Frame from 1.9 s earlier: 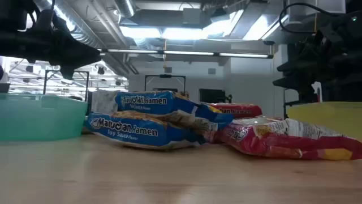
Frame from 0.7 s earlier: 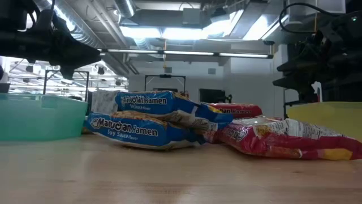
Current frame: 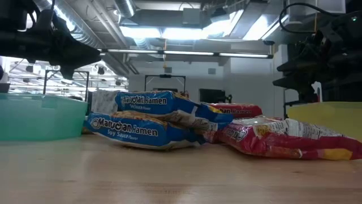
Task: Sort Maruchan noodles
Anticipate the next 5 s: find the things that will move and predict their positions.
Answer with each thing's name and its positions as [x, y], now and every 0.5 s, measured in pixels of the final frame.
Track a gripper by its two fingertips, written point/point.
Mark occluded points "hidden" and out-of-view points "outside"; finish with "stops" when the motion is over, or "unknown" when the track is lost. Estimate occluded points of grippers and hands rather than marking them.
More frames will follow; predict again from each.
robot's left gripper: [101, 58]/[100, 54] [101, 58]/[100, 54] [101, 58]/[100, 54] [101, 58]/[100, 55] [101, 57]/[101, 52] [100, 32]/[99, 25] outside [131, 23]/[138, 20] [120, 49]/[126, 47] [107, 76]/[114, 74] [117, 103]/[126, 100]
robot's right gripper: [278, 69]/[275, 82] [278, 69]/[275, 82] [274, 73]/[273, 84] [271, 77]/[274, 86] [271, 78]/[274, 87] [270, 68]/[272, 79] [269, 60]/[272, 77] [270, 66]/[273, 83] [271, 72]/[274, 88] stops

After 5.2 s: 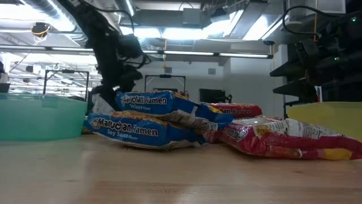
blue soy sauce ramen packet: [107, 125] [107, 125] [107, 125] [108, 124] [110, 121] [112, 86] [95, 61] [80, 56] [73, 57] [41, 63] [31, 86]
robot's left gripper: [121, 113]/[129, 111] [120, 125]/[129, 125] [111, 135]/[118, 136] [113, 136]/[113, 136] [135, 115]/[135, 115] [136, 83]/[136, 83] [122, 47]/[122, 47] [109, 48]/[109, 48] [98, 34]/[98, 34] [49, 48]/[49, 48] [38, 64]/[38, 64]

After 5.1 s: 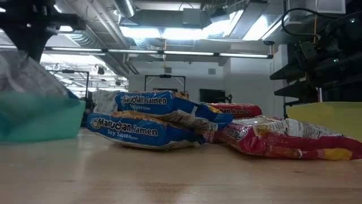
blue soy sauce ramen packet: [29, 91] [27, 107] [28, 109] [28, 109] [21, 122] [20, 126] stops
robot's left gripper: [34, 68]/[34, 68] [26, 84]/[31, 84] [16, 80]/[34, 81] [29, 84]/[40, 84] [14, 111]/[21, 111] [80, 67]/[84, 65] [109, 53]/[113, 50] [145, 31]/[148, 20] [134, 63]/[127, 47] [129, 96]/[119, 89] [129, 112]/[121, 108]

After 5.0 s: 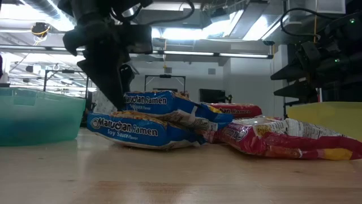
blue soy sauce ramen packet: [173, 110] [173, 109] [175, 109] [169, 104] [144, 84] [113, 68] [81, 53] [63, 57] [48, 62] [27, 73] [8, 94]
blue soy sauce ramen packet: [144, 131] [144, 131] [144, 131] [137, 130] [131, 130] stops
robot's left gripper: [129, 112]/[121, 108] [133, 110]/[127, 106] [132, 108]/[132, 108] [139, 87]/[139, 87] [130, 55]/[130, 55] [111, 28]/[111, 28] [76, 18]/[76, 18] [48, 20]/[48, 19] [17, 34]/[17, 34] outside outside

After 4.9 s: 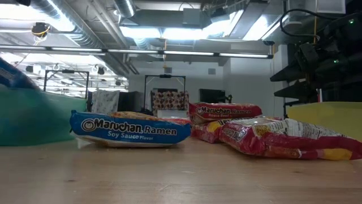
blue soy sauce ramen packet: [130, 130] [130, 130] [130, 130] [130, 130] [129, 130] [128, 130] [129, 130] [138, 122] [145, 94] [101, 34] [41, 22]
robot's left gripper: outside outside [98, 41]/[100, 31] [132, 105]/[127, 100] [97, 112]/[77, 108] [98, 127]/[77, 128] [101, 137]/[84, 140] [95, 138]/[95, 138] [115, 104]/[115, 104] [54, 34]/[53, 34] [3, 27]/[2, 27]

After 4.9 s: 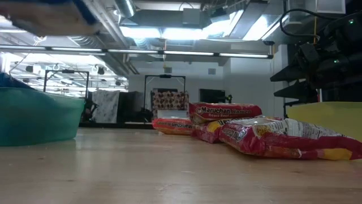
blue soy sauce ramen packet: [45, 12] [24, 59] [14, 73] [16, 74] [17, 73] [17, 72] [18, 72] stops
robot's left gripper: [12, 20]/[12, 20] outside outside outside [6, 81]/outside outside [5, 80]/outside outside outside [83, 57]/[80, 53] [153, 63]/[156, 61]

